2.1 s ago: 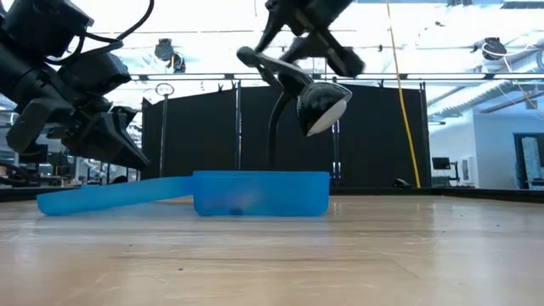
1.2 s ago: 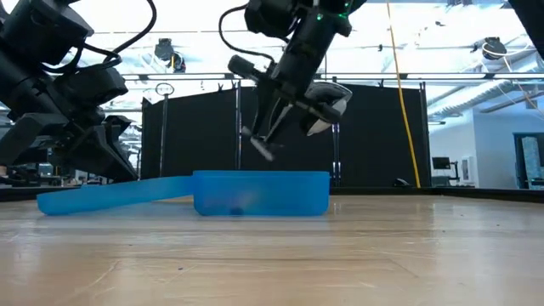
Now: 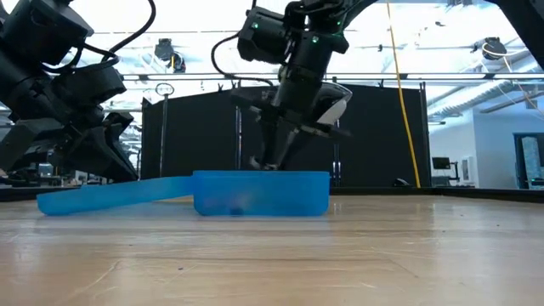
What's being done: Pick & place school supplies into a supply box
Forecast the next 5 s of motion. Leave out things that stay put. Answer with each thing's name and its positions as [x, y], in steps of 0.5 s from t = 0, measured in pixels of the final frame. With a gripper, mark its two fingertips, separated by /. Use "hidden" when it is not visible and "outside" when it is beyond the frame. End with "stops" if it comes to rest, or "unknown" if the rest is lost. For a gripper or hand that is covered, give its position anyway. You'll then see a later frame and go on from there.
grey marker: [264, 169] [258, 190] [251, 200] [257, 200] [266, 198] [265, 201] stops
robot's left gripper: [142, 179]/[140, 180] [143, 168]/[141, 170] [69, 64]/[64, 65] [64, 33]/[63, 33] [61, 47]/[60, 47] [60, 48]/[59, 48] [54, 45]/[49, 44] [90, 57]/[88, 58] [101, 64]/[101, 63] [112, 75]/[111, 75] [125, 79]/[125, 79]
robot's right gripper: [264, 167]/[273, 170] [268, 179]/[277, 182] [271, 180]/[279, 182] [276, 181]/[284, 184] [281, 201]/[291, 203] [272, 182]/[289, 185] [236, 126]/[246, 129] outside [329, 16]/[329, 16] [377, 44]/[377, 44] [390, 66]/[390, 66]

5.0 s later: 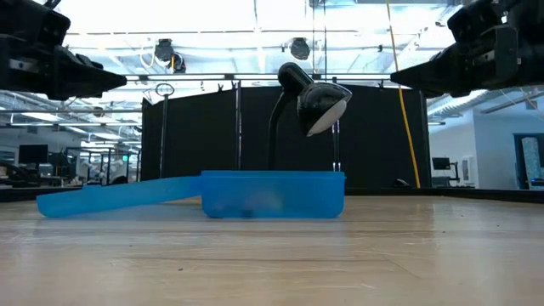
robot's left gripper: [125, 79]/[125, 79] [138, 83]/[138, 83] [138, 86]/[138, 86] [137, 86]/[137, 86] [136, 93]/[136, 93] [137, 90]/[137, 90] [137, 95]/[137, 95] [139, 95]/[138, 95] [140, 91]/[139, 90] stops
robot's right gripper: [390, 66]/[390, 66] [395, 74]/[395, 74] [411, 69]/[411, 69] [421, 57]/[421, 57] [407, 82]/[407, 82] [413, 63]/[413, 63] [427, 60]/[427, 60] stops

